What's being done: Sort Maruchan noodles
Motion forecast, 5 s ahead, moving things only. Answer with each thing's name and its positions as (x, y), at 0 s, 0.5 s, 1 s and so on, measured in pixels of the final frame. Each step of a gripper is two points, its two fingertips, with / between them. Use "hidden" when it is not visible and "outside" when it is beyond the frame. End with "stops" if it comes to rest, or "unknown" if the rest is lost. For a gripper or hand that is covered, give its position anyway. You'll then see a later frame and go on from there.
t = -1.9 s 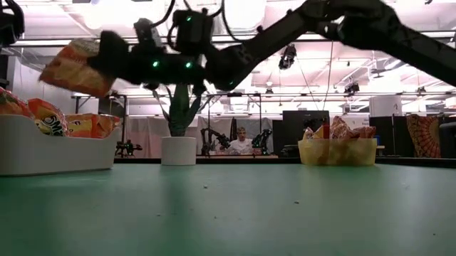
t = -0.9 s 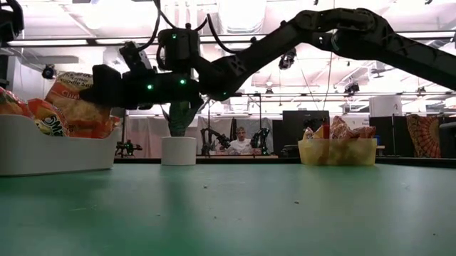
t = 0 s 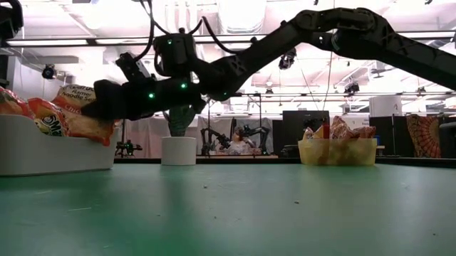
orange Maruchan ramen packet: (84, 114) (82, 105) (84, 115) (82, 113) (79, 112) (78, 116) stops
robot's right gripper: (86, 106)/(93, 106) (86, 94)/(92, 96) (86, 102)/(90, 102) (87, 84)/(91, 86) (85, 111)/(89, 111) (69, 117)/(76, 115) (69, 117)/(77, 116) (67, 108)/(74, 107) (70, 125)/(76, 123) (82, 87)/(94, 89) (105, 77)/(108, 90)

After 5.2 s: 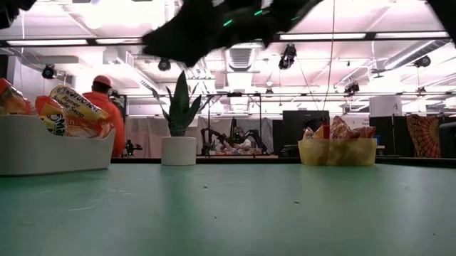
robot's left gripper: outside outside outside outside (105, 14)/(105, 14) (113, 27)/(113, 27) stops
robot's right gripper: (135, 46)/(136, 58) (257, 46)/(253, 54) (322, 32)/(316, 42) (355, 36)/(346, 45) (359, 49)/(349, 58) (359, 56)/(348, 64) stops

